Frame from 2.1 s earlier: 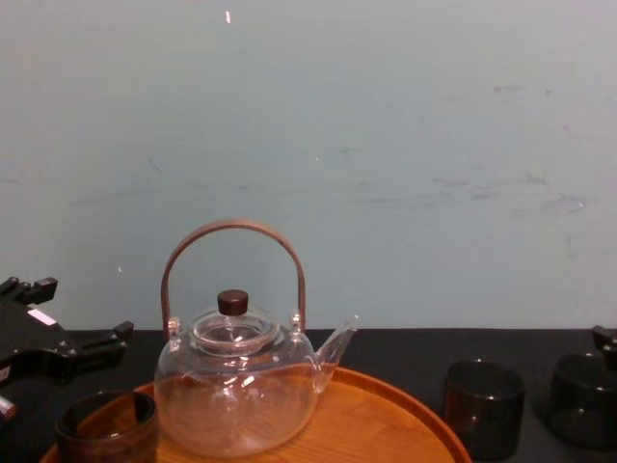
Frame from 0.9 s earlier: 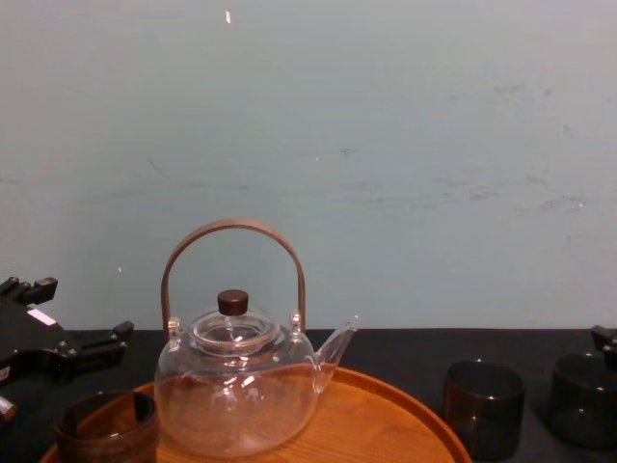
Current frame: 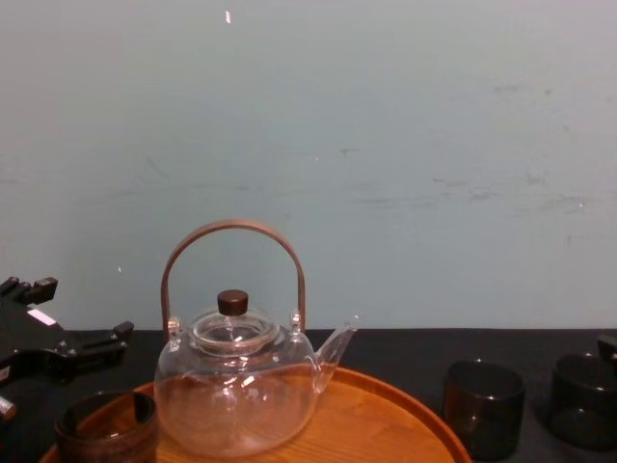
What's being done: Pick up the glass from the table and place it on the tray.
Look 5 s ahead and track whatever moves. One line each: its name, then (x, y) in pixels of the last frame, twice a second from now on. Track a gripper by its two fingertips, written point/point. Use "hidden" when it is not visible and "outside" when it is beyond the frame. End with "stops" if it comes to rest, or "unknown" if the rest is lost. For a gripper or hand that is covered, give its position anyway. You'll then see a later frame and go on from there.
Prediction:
right gripper: (602, 345)/(615, 318) (611, 367)/(615, 339) (614, 392)/(615, 363) (609, 407)/(615, 378) (597, 411)/(615, 382) (586, 408)/(615, 380) (575, 397)/(615, 371) (562, 387)/(615, 362) (554, 384)/(615, 359) (552, 386)/(610, 362) (555, 383)/(601, 363)

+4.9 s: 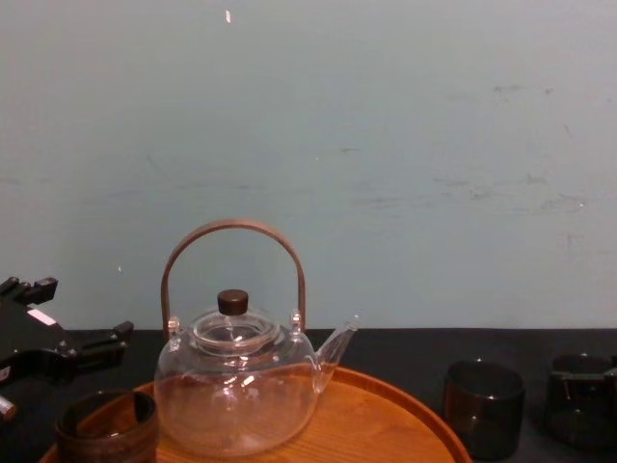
dark smoked glass cup: (585, 401) (595, 393) (604, 384) (615, 391) (613, 422) (564, 414) (514, 406) (468, 398) (435, 393) (402, 387) (387, 394)
right gripper: (552, 385)/(600, 365) (565, 376)/(608, 356) (578, 367)/(615, 347) outside (595, 421)/(615, 381) (541, 411)/(573, 367) (487, 402)/(528, 352) (438, 393)/(486, 340) (406, 387)/(454, 337) (373, 381)/(422, 334) (359, 388)/(408, 343)

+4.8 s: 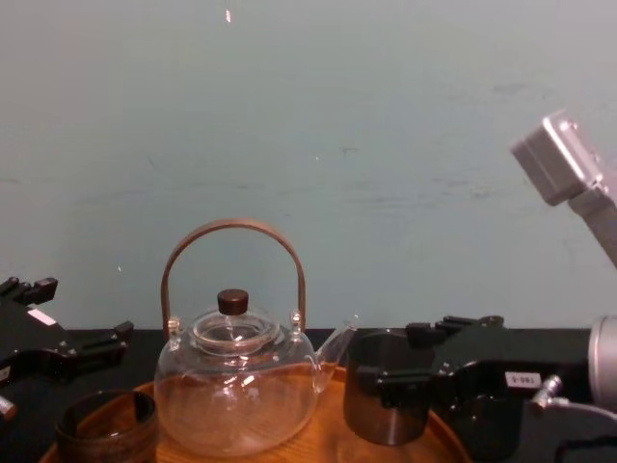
dark smoked glass cup: (389, 388) (386, 402) (384, 415) (387, 421) (388, 426) stops
right gripper: (361, 381)/(409, 336) (358, 397)/(407, 352) (356, 411)/(406, 367) (359, 418)/(408, 373) (359, 420)/(411, 372) (364, 418)/(417, 369) (390, 414)/(442, 364) (459, 405)/(509, 355) (522, 388)/(576, 347) (538, 379)/(599, 353) (519, 389)/(580, 366)

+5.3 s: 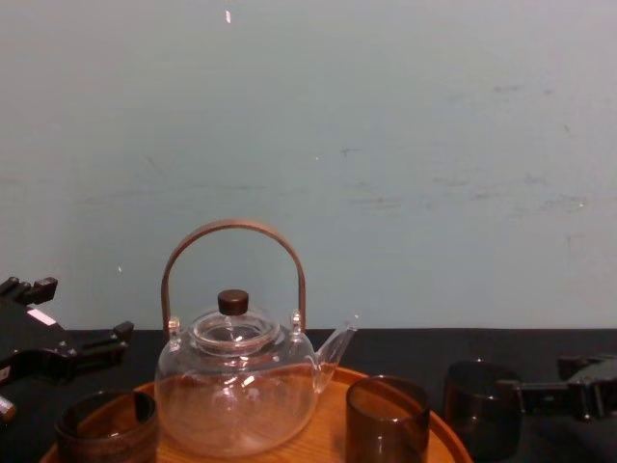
dark smoked glass cup: (484, 410) (484, 410) (484, 410) (484, 410) (484, 410) (484, 410) (484, 410) (484, 410) (486, 407) (507, 396) (549, 414)
right gripper: (500, 395)/(561, 369) (479, 397)/(541, 370) (464, 396)/(526, 368) (455, 392)/(515, 365) (447, 394)/(505, 367) (445, 400)/(501, 371) (447, 403)/(489, 374) (447, 401)/(481, 375) (450, 398)/(483, 371) (472, 387)/(510, 358) (516, 410)/(566, 371)

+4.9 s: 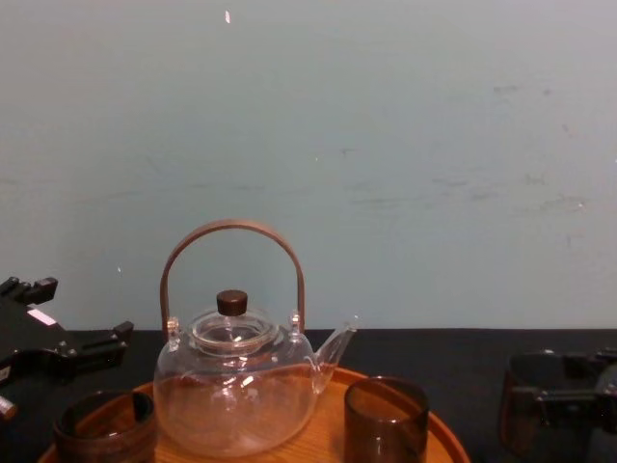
dark smoked glass cup: (547, 407) (557, 440) (494, 455) (418, 461) (361, 461) (337, 461) stops
right gripper: (514, 401)/(565, 366) (524, 445)/(568, 392) (458, 461)/(502, 404) (381, 461)/(427, 422) (325, 461)/(369, 431) (301, 461)/(345, 437) (297, 461)/(341, 448) (299, 461)/(342, 461) (298, 461)/(344, 461) (299, 461)/(348, 459) (339, 461)/(386, 452)

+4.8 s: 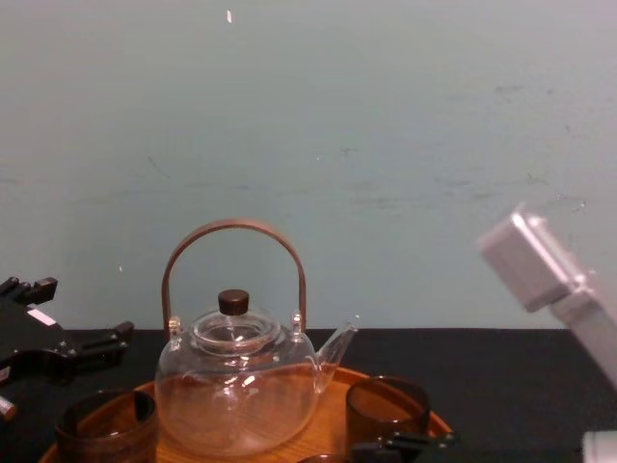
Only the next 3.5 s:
right gripper: (305, 461)/(354, 457) (390, 461)/(435, 444) (442, 420)/(496, 399) (493, 377)/(556, 354) (545, 335)/(615, 309) stops

